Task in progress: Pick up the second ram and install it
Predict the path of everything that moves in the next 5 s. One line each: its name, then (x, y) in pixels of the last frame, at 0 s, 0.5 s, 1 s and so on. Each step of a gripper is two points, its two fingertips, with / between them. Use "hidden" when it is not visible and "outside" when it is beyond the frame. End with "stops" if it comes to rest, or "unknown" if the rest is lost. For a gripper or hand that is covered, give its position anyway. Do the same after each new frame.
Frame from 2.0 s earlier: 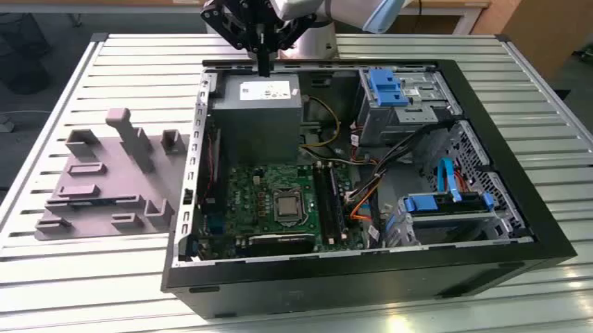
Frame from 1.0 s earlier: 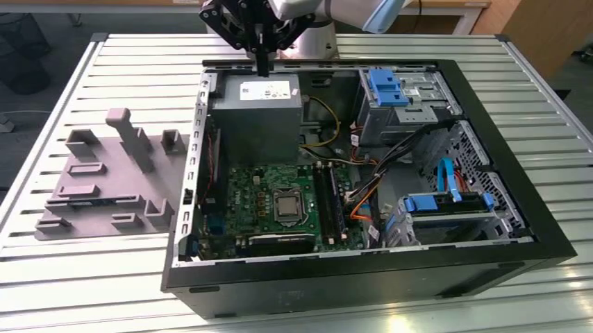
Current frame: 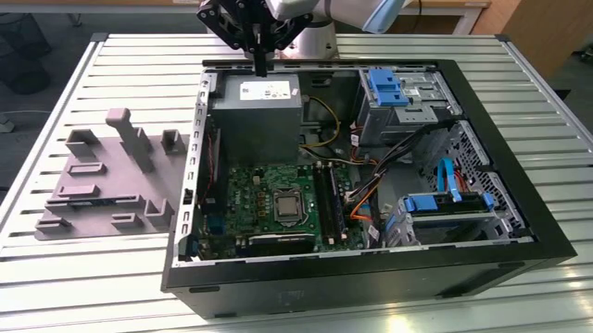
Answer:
gripper: (261, 80)/(261, 80) (260, 80)/(260, 80) (256, 80)/(256, 80) (255, 81)/(254, 81) (254, 81)/(253, 81) (252, 81)/(252, 81) (251, 81)/(250, 81) (250, 81)/(249, 81) stops

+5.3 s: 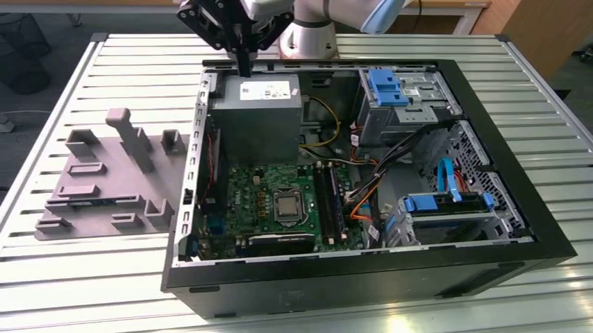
gripper: (245, 81)/(245, 81) (244, 81)/(243, 81) (243, 81)/(243, 81) (242, 81)/(242, 81) (240, 81)/(240, 81) (238, 81)/(237, 81) (235, 81)/(235, 81) (233, 82)/(233, 82) (231, 82)/(231, 82) (228, 82)/(227, 82) (224, 82)/(224, 82)

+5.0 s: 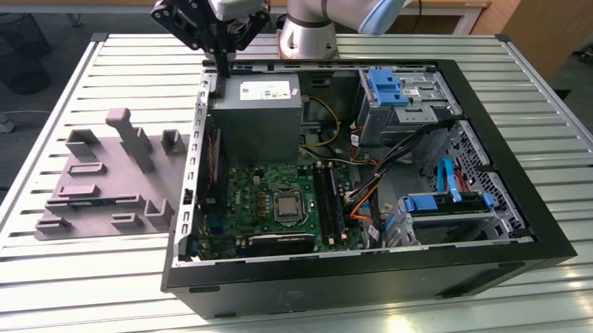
gripper: (224, 82)/(224, 82) (220, 84)/(220, 84) (217, 85)/(216, 85) (213, 86)/(213, 86) (210, 87)/(210, 87) (208, 90)/(207, 90) (207, 90)/(206, 90) (207, 90)/(206, 90) (205, 90)/(204, 90) (201, 91)/(200, 91) (197, 91)/(196, 91)

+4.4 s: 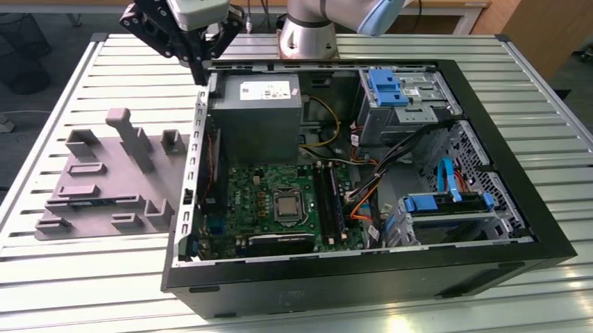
gripper: (201, 91)/(201, 91) (197, 91)/(197, 91) (194, 91)/(193, 91) (190, 91)/(189, 91) (186, 92)/(186, 92) (183, 93)/(183, 93) (179, 94)/(179, 94) (173, 94)/(172, 94) (169, 94)/(168, 94) stops

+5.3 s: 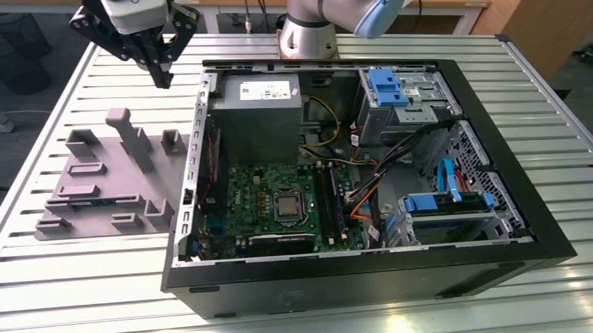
gripper: (164, 95)/(163, 95) (160, 95)/(159, 95) (157, 95)/(156, 95) (154, 96)/(153, 96) (151, 97)/(151, 97) (149, 99)/(148, 99) (145, 101)/(145, 101) (141, 105)/(140, 105) (132, 106)/(131, 106) (123, 108)/(122, 108) (118, 109)/(118, 109)

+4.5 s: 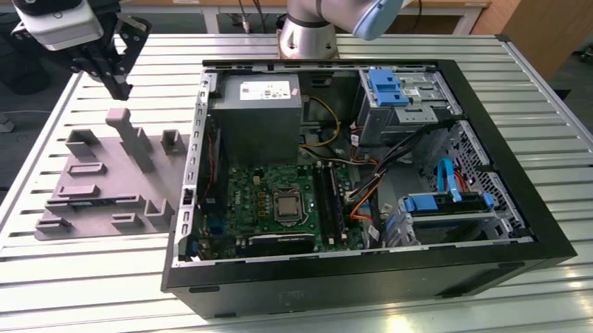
gripper: (123, 108)/(122, 108) (118, 109)/(118, 109) (118, 109)/(118, 109) (118, 109)/(118, 109) (114, 109)/(114, 109) (109, 111)/(109, 111) (103, 112)/(102, 112) (96, 112)/(96, 112) (91, 113)/(90, 113) (86, 113)/(85, 113) (81, 113)/(81, 113)

